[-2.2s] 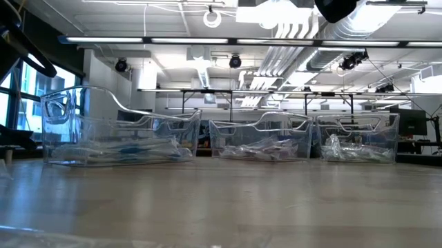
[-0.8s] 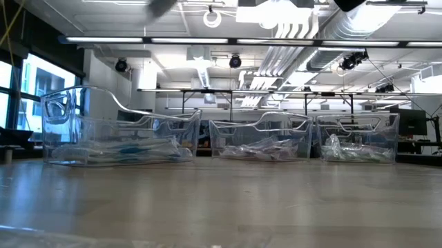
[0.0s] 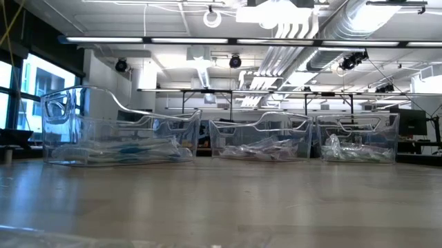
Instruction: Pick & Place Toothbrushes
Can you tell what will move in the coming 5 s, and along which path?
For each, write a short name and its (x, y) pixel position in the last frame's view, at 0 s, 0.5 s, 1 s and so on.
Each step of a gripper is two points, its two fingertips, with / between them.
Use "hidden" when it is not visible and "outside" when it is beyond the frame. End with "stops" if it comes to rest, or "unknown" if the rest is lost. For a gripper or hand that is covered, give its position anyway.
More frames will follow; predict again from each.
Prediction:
wrapped pink toothbrush: hidden hidden hidden hidden hidden hidden hidden (281, 34) (266, 77) (257, 122) (249, 139)
robot's right gripper: outside outside outside outside outside outside outside (272, 1)/(272, 4) (254, 57)/(255, 58) (252, 83)/(254, 85) (251, 70)/(258, 78)

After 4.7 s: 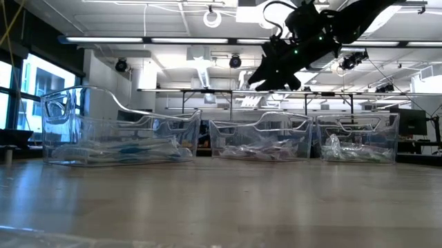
wrapped pink toothbrush: (251, 141) (247, 138) (243, 135) stops
robot's right gripper: (250, 82)/(257, 88) (259, 39)/(261, 46) (296, 6)/(296, 6) outside outside outside outside outside outside outside outside

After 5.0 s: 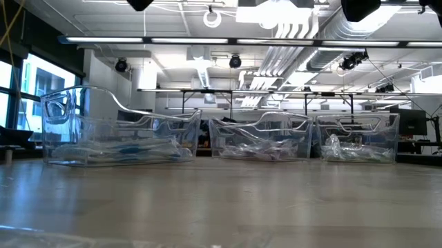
wrapped green toothbrush: (86, 242) (86, 242) (86, 242) (86, 242) (86, 242) (86, 242) (86, 242) (86, 242) (74, 235) hidden hidden

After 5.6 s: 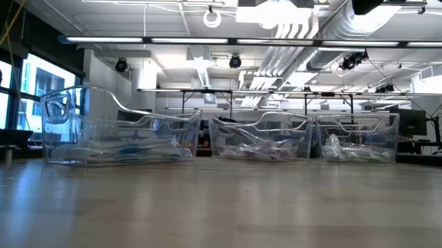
wrapped green toothbrush: hidden hidden hidden hidden hidden hidden hidden (290, 15) (305, 27) (318, 44) (329, 69)
robot's right gripper: outside outside outside outside outside outside outside outside outside (322, 20)/(323, 21) (330, 48)/(331, 48)

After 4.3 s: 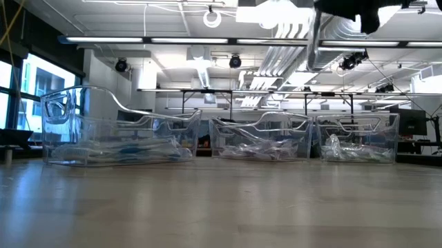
wrapped green toothbrush: (314, 34) (325, 59) (337, 87) (340, 119) (342, 132) (343, 140) stops
robot's right gripper: (315, 2)/(316, 3) (328, 34)/(329, 34) (334, 69)/(335, 69) (334, 91)/(343, 92) (332, 77)/(344, 79) (321, 34)/(325, 42) (317, 29)/(318, 29) (313, 12)/(313, 12) outside outside outside

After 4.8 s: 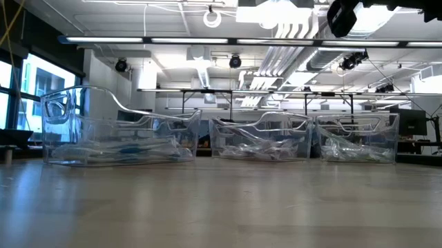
robot's left gripper: outside outside outside outside outside outside (108, 34)/(108, 34) (109, 48)/(109, 48) (109, 49)/(109, 49) (109, 49)/(109, 49) (109, 53)/(109, 53)
robot's right gripper: outside outside outside outside outside outside outside outside outside outside (360, 28)/(359, 29)

